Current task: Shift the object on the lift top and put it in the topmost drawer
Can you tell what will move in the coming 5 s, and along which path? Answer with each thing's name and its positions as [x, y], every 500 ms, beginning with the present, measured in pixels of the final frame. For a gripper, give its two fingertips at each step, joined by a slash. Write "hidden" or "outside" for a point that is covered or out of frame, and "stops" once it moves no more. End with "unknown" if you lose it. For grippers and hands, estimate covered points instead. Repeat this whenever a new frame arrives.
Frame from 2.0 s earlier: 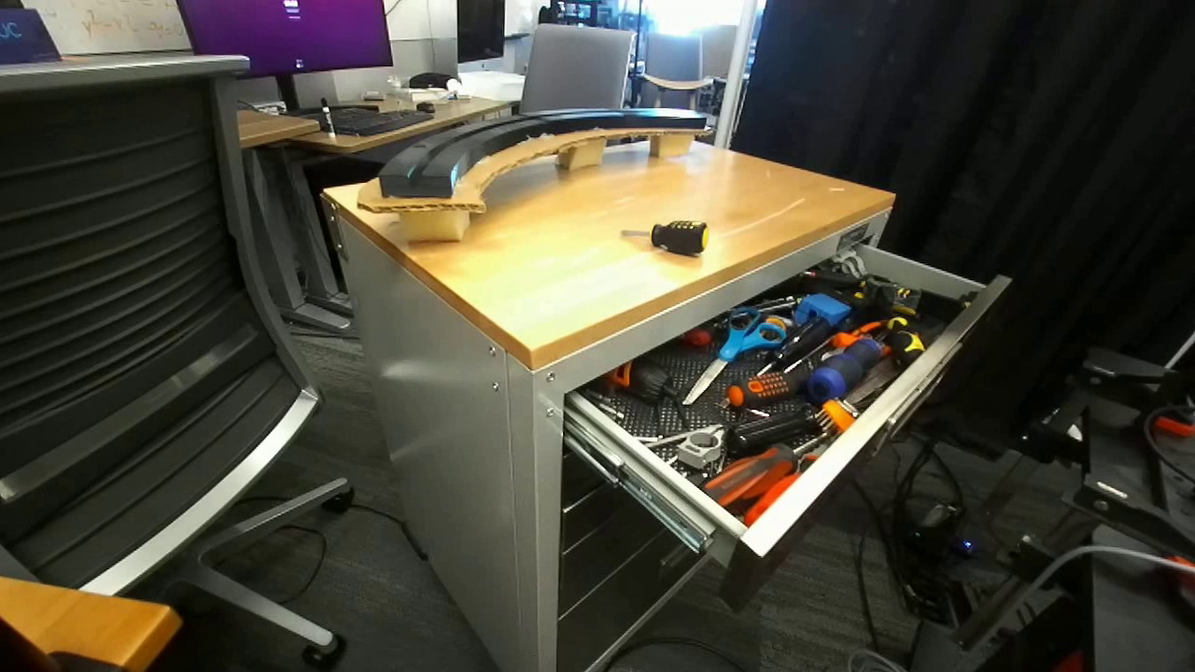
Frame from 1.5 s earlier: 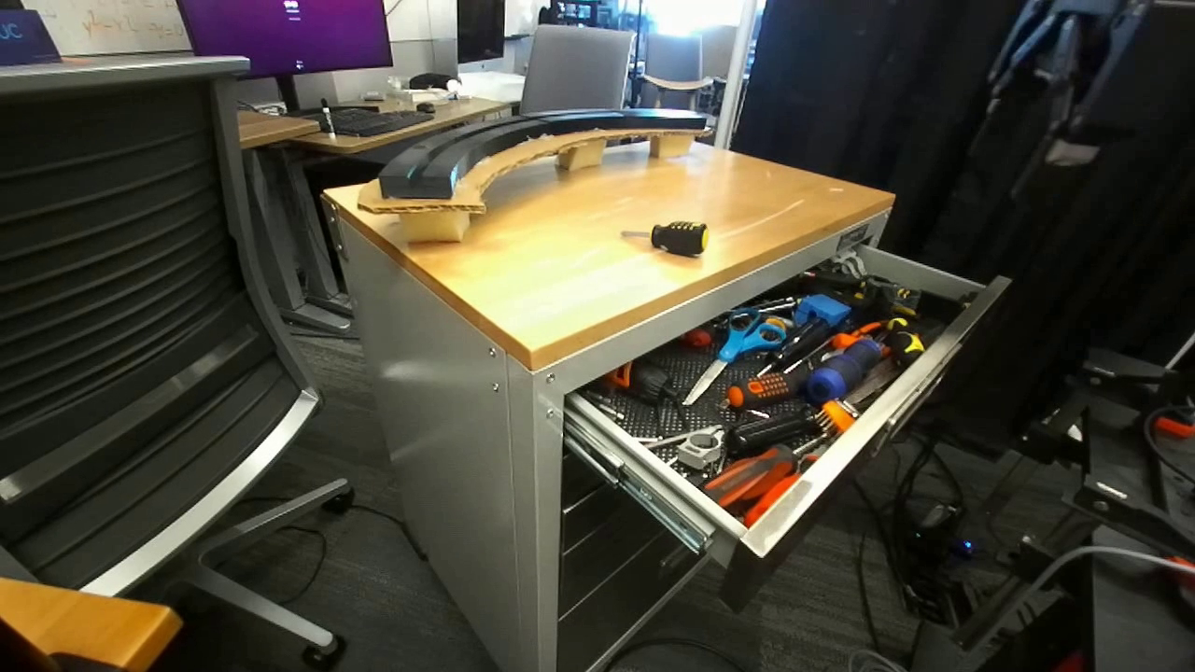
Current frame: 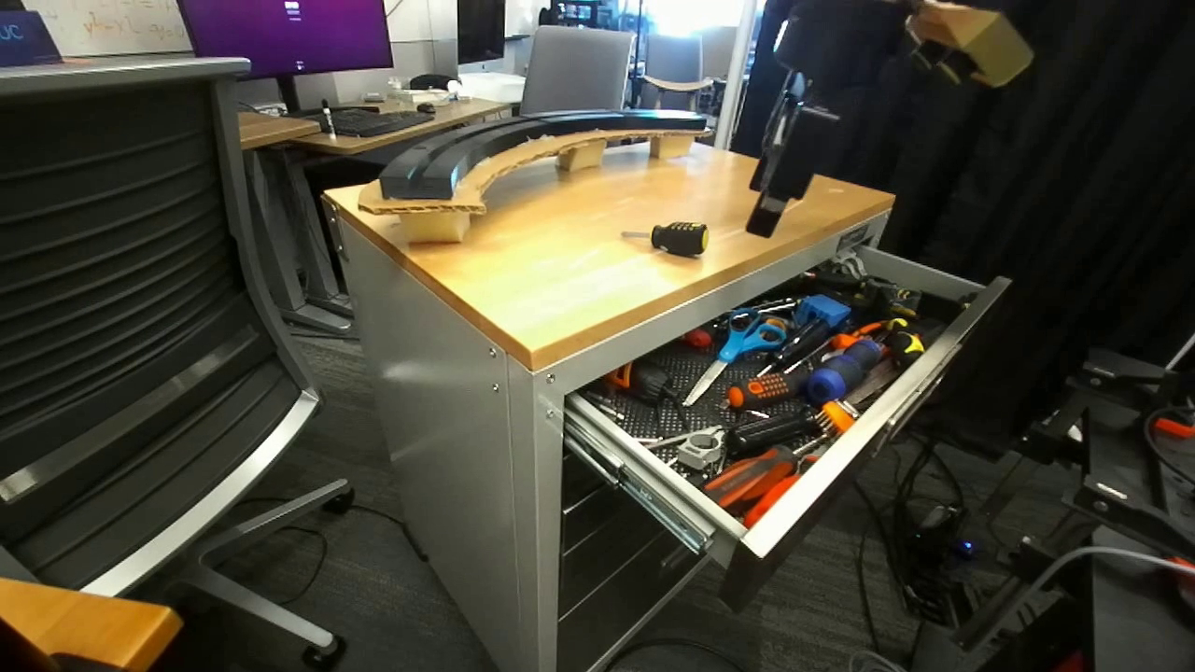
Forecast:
stubby black and yellow screwdriver: [674, 237] [674, 237] [674, 237] [674, 237] [674, 237] [712, 261] [756, 294] [784, 374] stops
gripper: [756, 192]/[757, 233] [648, 234]/[615, 273] [624, 236]/[581, 275] [646, 238]/[601, 277] [684, 244]/[653, 272] [710, 249]/[694, 265] [745, 281]/[732, 300] [773, 355]/[753, 392] [800, 326]/[765, 385] [975, 370]/[942, 434] [1057, 387]/[1030, 453]

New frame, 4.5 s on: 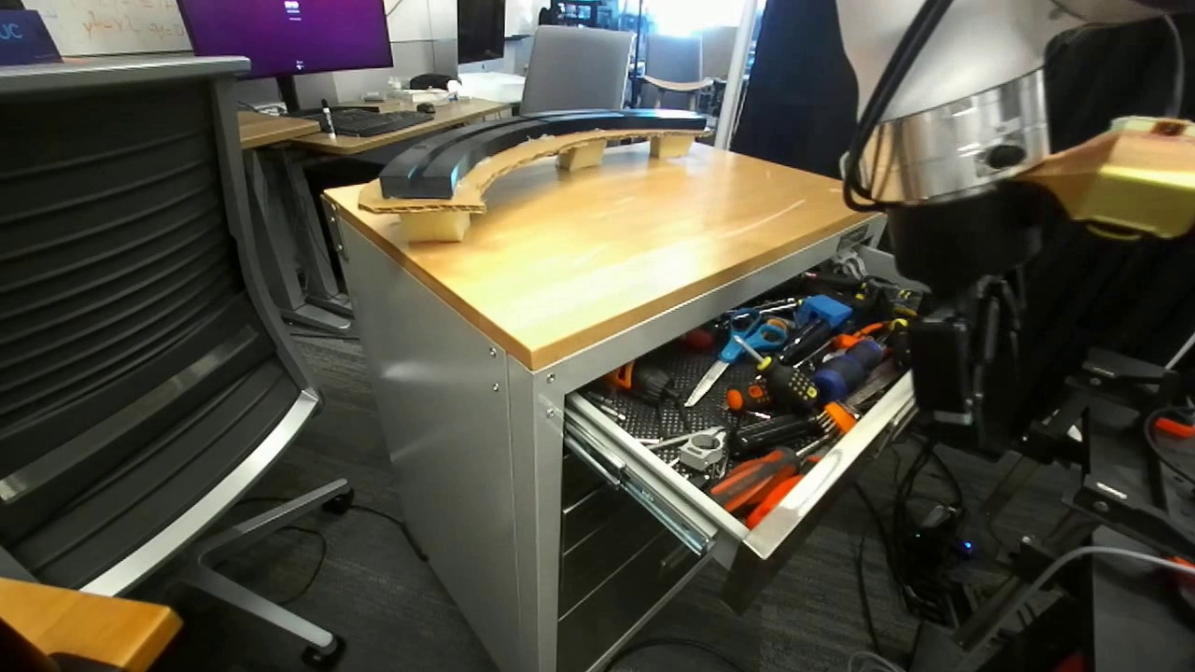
gripper: [993, 376]/[961, 441] [1053, 383]/[1026, 449] [866, 341]/[841, 377] [703, 337]/[699, 341] [741, 377]/[736, 382] [809, 387]/[805, 392] [798, 374]/[794, 379] [759, 320]/[754, 324] [736, 317]/[731, 321] [758, 336]/[753, 341] [877, 405]/[873, 412]

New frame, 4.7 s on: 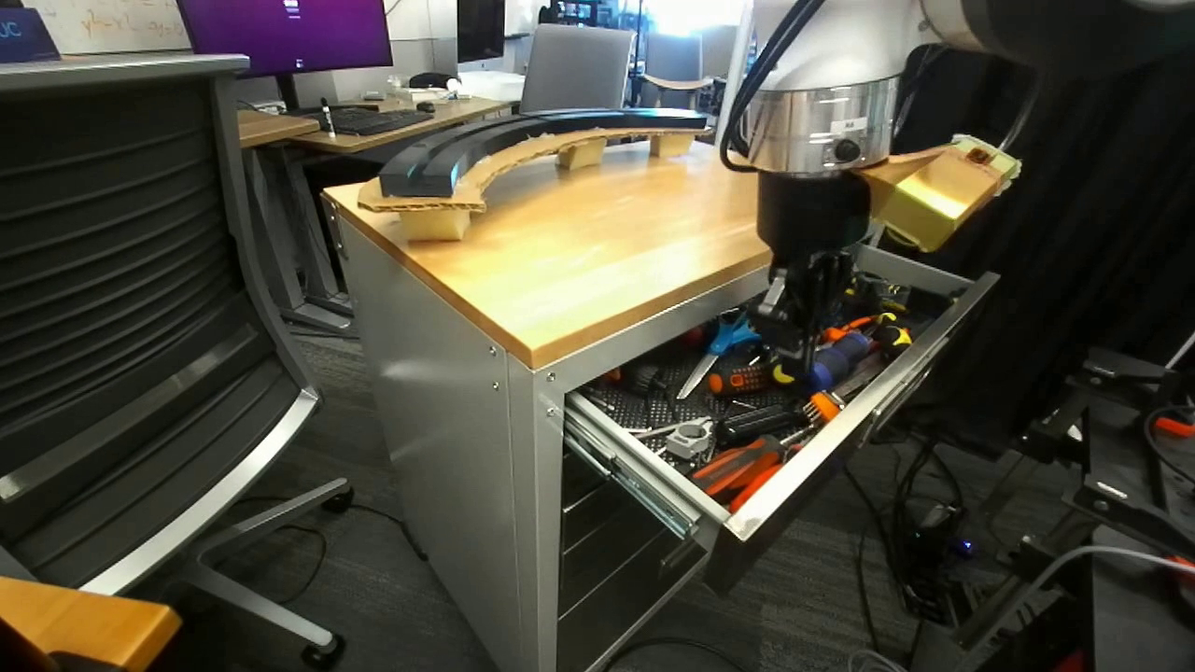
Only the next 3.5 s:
metal tool drawer: [779, 388] [779, 388] [779, 388] [749, 380] [719, 373] [711, 365] [706, 358] [702, 351]
gripper: [799, 371]/[794, 376] [952, 415]/[949, 422] [901, 417]/[897, 422] [845, 393]/[841, 398] [785, 366]/[780, 371] [739, 343]/[733, 348] [731, 328]/[711, 344] [750, 217]/[696, 261]

